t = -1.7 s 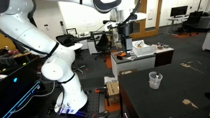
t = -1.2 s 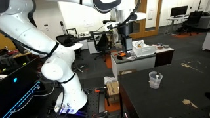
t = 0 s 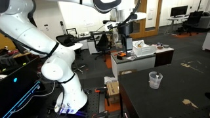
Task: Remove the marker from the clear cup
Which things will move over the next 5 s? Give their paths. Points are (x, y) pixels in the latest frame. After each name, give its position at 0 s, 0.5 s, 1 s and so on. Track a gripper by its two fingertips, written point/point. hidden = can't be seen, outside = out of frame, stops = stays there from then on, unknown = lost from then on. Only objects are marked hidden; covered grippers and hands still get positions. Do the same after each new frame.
gripper: (129, 56)/(125, 51) (138, 51)/(131, 47) (147, 56)/(138, 52) (146, 62)/(137, 57) (147, 67)/(138, 62) (149, 70)/(139, 64) (153, 68)/(142, 63) (154, 69)/(144, 64) (159, 70)/(150, 65) (160, 71)/(152, 67) (161, 72)/(153, 68)

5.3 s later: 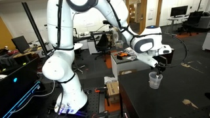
white marker with black cap: (157, 79) (157, 79) (157, 79) (157, 79) (157, 79) (157, 79) (158, 79) (158, 79) (159, 77) (159, 72) (160, 66)
gripper: (160, 74)/(153, 70) (158, 77)/(151, 73) (158, 75)/(152, 72) (158, 76)/(153, 73) (157, 78)/(153, 75) (159, 78)/(154, 75) (160, 76)/(157, 75) (161, 75)/(159, 74) (162, 73)/(160, 72) (161, 68)/(159, 67) (160, 62)/(158, 61)

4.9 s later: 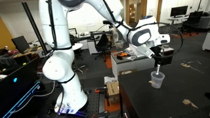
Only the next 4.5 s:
white marker with black cap: (158, 67) (162, 65) (161, 73) (161, 82) (161, 91) (164, 95) (166, 98) (165, 97) (166, 100) (165, 98)
gripper: (160, 64)/(158, 63) (164, 60)/(162, 59) (164, 69)/(162, 67) (160, 76)/(159, 74) (166, 88)/(164, 86) (166, 92)/(164, 90) (168, 94)/(163, 88) (172, 88)/(165, 79) (172, 73)/(164, 66) (163, 63)/(155, 57)

